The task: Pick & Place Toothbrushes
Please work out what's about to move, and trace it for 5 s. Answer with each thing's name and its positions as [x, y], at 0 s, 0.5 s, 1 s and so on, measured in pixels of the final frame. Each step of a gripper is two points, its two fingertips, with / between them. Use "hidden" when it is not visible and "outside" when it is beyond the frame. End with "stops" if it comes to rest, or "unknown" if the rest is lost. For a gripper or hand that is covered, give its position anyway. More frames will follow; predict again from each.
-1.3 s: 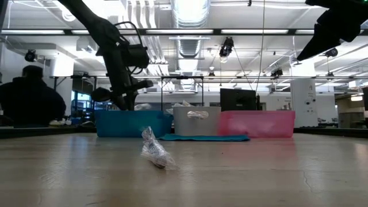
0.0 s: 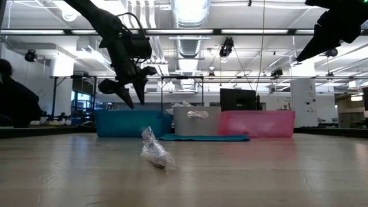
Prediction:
robot's left gripper: [131, 107]/[141, 104] [141, 99]/[150, 93] [159, 80]/[167, 72] [176, 56]/[181, 45] [168, 50]/[172, 36] [148, 56]/[139, 42] [146, 75]/[121, 78] [162, 72]/[139, 80] [164, 110]/[140, 120] [162, 140]/[139, 149] [152, 145]/[147, 147]

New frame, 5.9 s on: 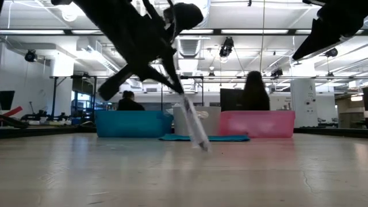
plastic-wrapped toothbrush: [194, 122] [236, 74] [241, 64] [252, 42] [266, 14] [261, 18] [260, 20] [259, 27] [254, 53] [251, 79] [250, 102]
robot's left gripper: [179, 93]/[179, 93] [210, 47]/[210, 47] [216, 41]/[216, 41] [226, 15]/[226, 15] outside outside [234, 8]/[234, 8] [230, 5]/[231, 17] [205, 41]/[215, 47] [210, 54]/[215, 48] [207, 45]/[209, 37]
robot's right gripper: [293, 59]/[295, 57] [283, 49]/[283, 51] [275, 31]/[271, 38] [266, 12]/[264, 24] [255, 17]/[256, 27] [249, 22]/[250, 28] [251, 28]/[251, 29] [253, 31]/[253, 31] [247, 53]/[247, 53] [252, 89]/[253, 89] [252, 111]/[253, 111]

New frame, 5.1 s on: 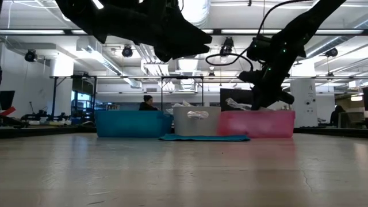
robot's left gripper: [206, 48]/[208, 40] [205, 49]/[207, 40] [190, 33]/[190, 24] [179, 13]/[179, 11] [147, 13]/[147, 13] [114, 30]/[114, 30] [99, 35]/[99, 35] [95, 45]/[95, 45] stops
robot's right gripper: [252, 114]/[253, 114] [250, 110]/[255, 113] [244, 79]/[249, 83] [232, 32]/[232, 33] [250, 31]/[250, 31] [262, 53]/[262, 53] [289, 46]/[289, 46] [298, 64]/[298, 64] [298, 69]/[297, 69] stops

